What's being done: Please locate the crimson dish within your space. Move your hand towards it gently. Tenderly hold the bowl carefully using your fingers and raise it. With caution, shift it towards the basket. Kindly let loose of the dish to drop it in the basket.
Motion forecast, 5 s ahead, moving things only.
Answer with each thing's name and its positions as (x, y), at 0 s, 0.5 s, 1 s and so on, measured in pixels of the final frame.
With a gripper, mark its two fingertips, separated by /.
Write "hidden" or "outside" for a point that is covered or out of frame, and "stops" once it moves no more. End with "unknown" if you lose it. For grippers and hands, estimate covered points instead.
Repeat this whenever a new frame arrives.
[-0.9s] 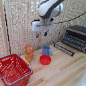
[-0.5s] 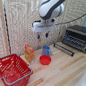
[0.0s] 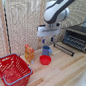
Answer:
red plastic bowl: (45, 60) (45, 60) (45, 60) (45, 60) (45, 60) (46, 60) (47, 61) (48, 55) (45, 44) (38, 39) (30, 37)
gripper: (51, 41)/(44, 42) (56, 45)/(49, 46) (56, 51)/(49, 52) (56, 58)/(49, 59) (57, 61)/(49, 62) (52, 61)/(51, 61) (54, 60)/(53, 60) (55, 54)/(54, 54) (52, 43)/(52, 43) (44, 39)/(44, 39) (36, 37)/(36, 37)

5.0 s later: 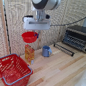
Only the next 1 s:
red plastic bowl: (30, 37) (19, 42) (11, 51)
gripper: (36, 37)/(36, 37) (26, 42)/(26, 42) (16, 52)/(16, 52)

